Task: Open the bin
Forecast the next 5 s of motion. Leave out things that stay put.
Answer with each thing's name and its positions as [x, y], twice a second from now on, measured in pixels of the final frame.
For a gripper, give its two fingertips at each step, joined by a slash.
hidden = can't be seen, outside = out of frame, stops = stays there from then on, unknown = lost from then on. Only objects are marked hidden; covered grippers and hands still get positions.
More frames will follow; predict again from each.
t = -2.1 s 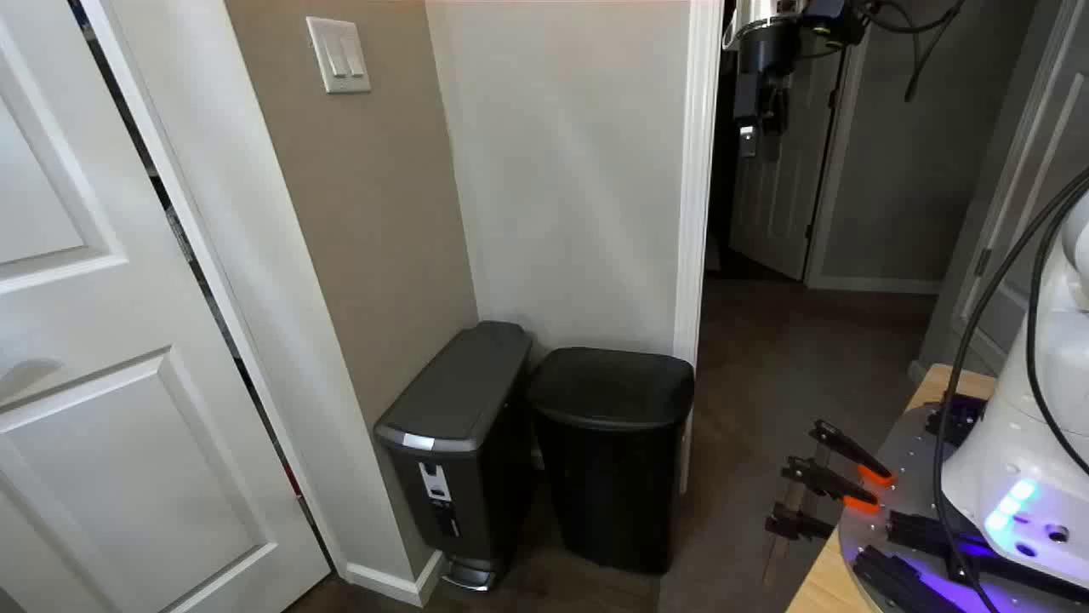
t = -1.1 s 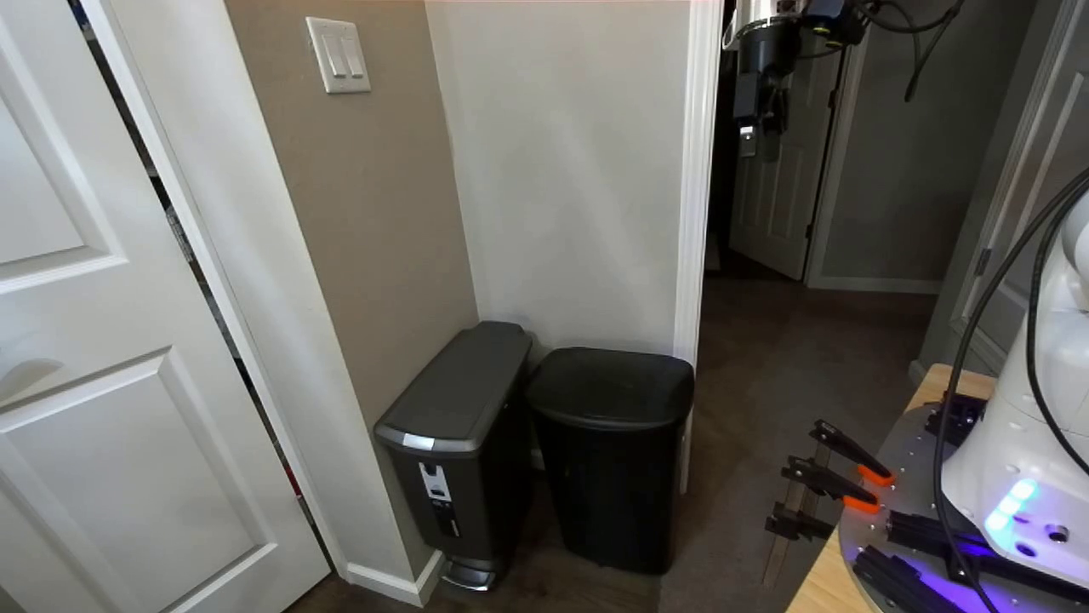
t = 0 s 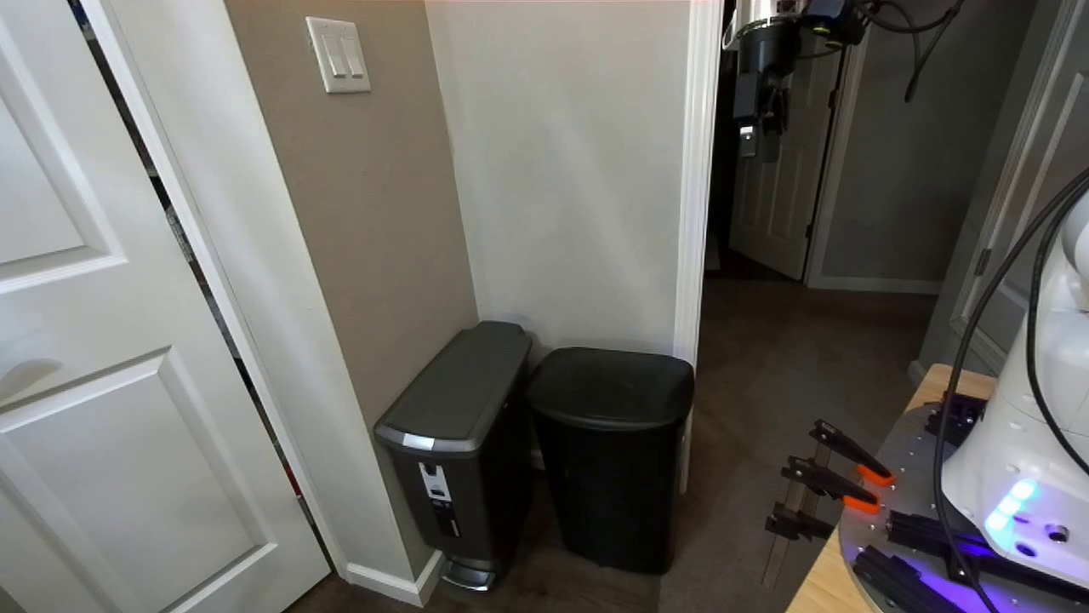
gripper: [772, 162]/[751, 158] [772, 162]/[751, 158] [772, 162]/[751, 158] [767, 162]/[746, 160] [704, 184]/[679, 192] [667, 224]/[636, 236] [660, 231]/[629, 244] stops

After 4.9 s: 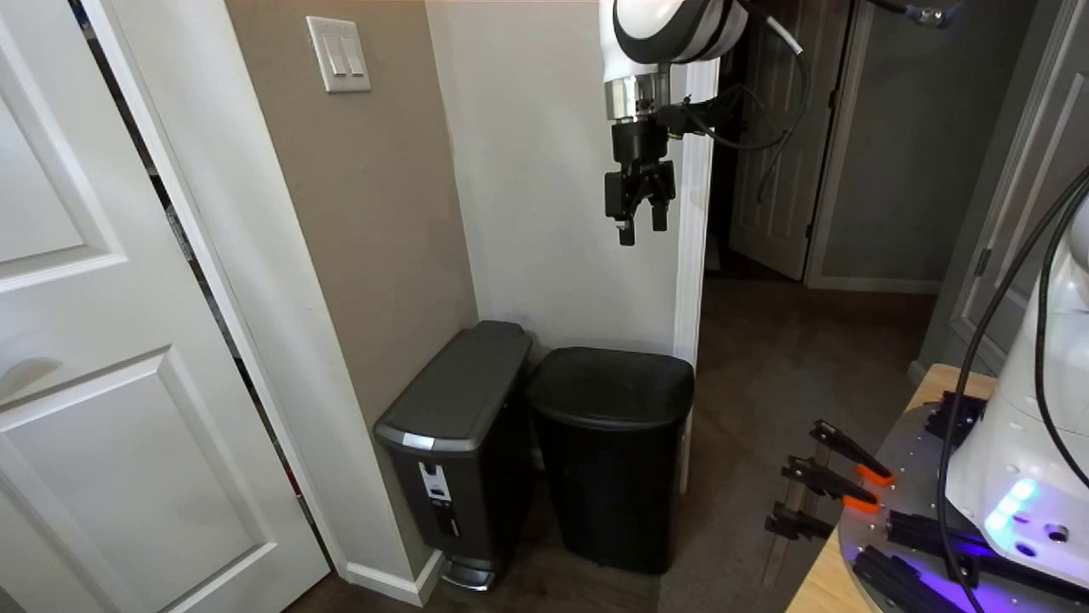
gripper: [660, 231]/[629, 244] [660, 231]/[629, 244] [655, 239]/[629, 257] [600, 277]/[578, 300] [584, 293]/[561, 315] [583, 292]/[560, 315] [570, 311]/[549, 335] [552, 340]/[539, 371] [536, 350]/[526, 380] [530, 354]/[520, 384] [530, 360]/[520, 390]

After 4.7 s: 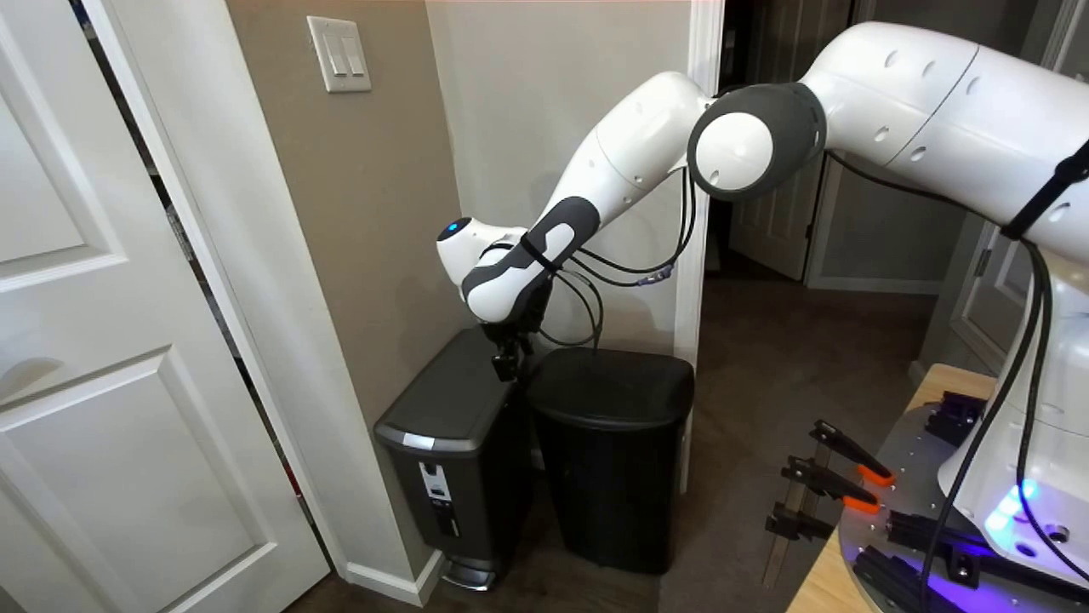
black bin lid: [611, 387] [611, 387] [611, 387] [611, 387] [611, 387] [611, 387] [611, 386] [613, 384] [616, 377] [618, 367] [618, 363]
gripper: [530, 354]/[520, 384] [534, 383]/[524, 414] [538, 404]/[530, 439] [547, 395]/[543, 432] [556, 390]/[554, 429] [573, 393]/[570, 431] [573, 394]/[570, 432] [575, 386]/[571, 423] [581, 371]/[577, 408] [582, 352]/[575, 388] [583, 344]/[573, 378]

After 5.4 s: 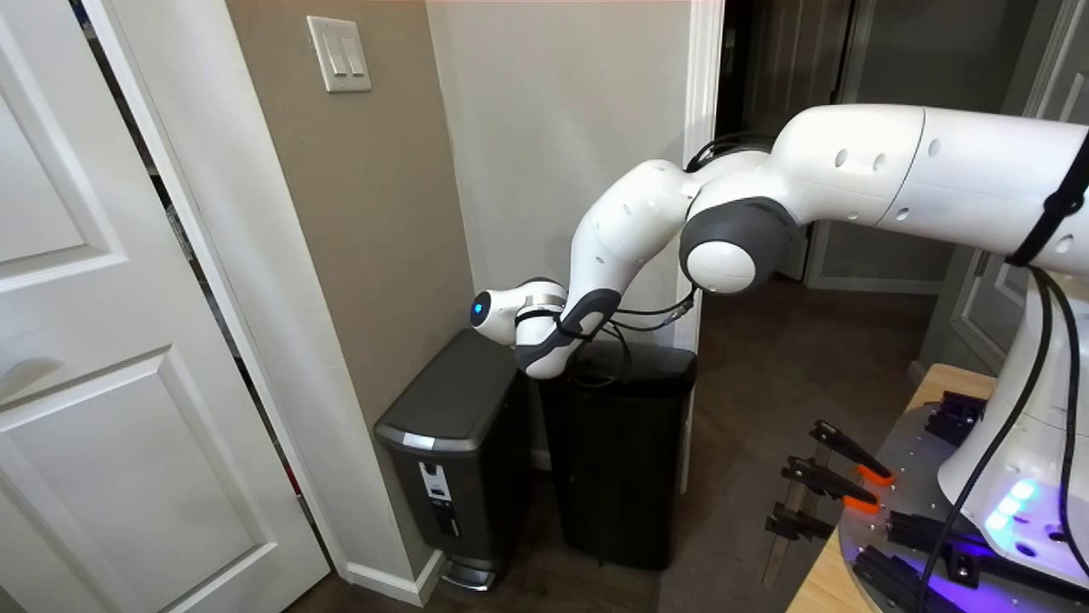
black bin lid: [618, 359] [618, 350] [618, 331] [618, 328] [618, 325] [618, 325] [619, 320] [617, 316] [617, 312] [619, 307] [623, 303]
gripper: [588, 341]/[577, 375] [591, 323]/[574, 354] [610, 297]/[590, 325] [626, 290]/[604, 317] [630, 291]/[607, 317] [630, 291]/[607, 317] [633, 280]/[608, 304] [624, 267]/[598, 288] [632, 265]/[605, 285] [640, 261]/[611, 277] [649, 253]/[618, 264]

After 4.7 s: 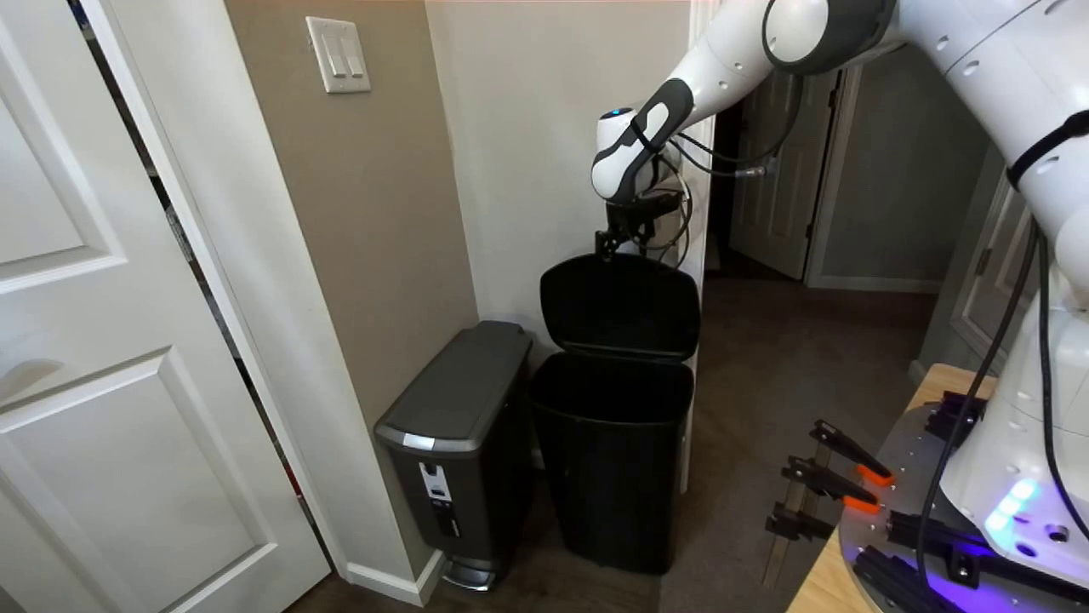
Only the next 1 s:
gripper: [643, 256]/[613, 269] [650, 250]/[619, 260] [650, 238]/[618, 247]

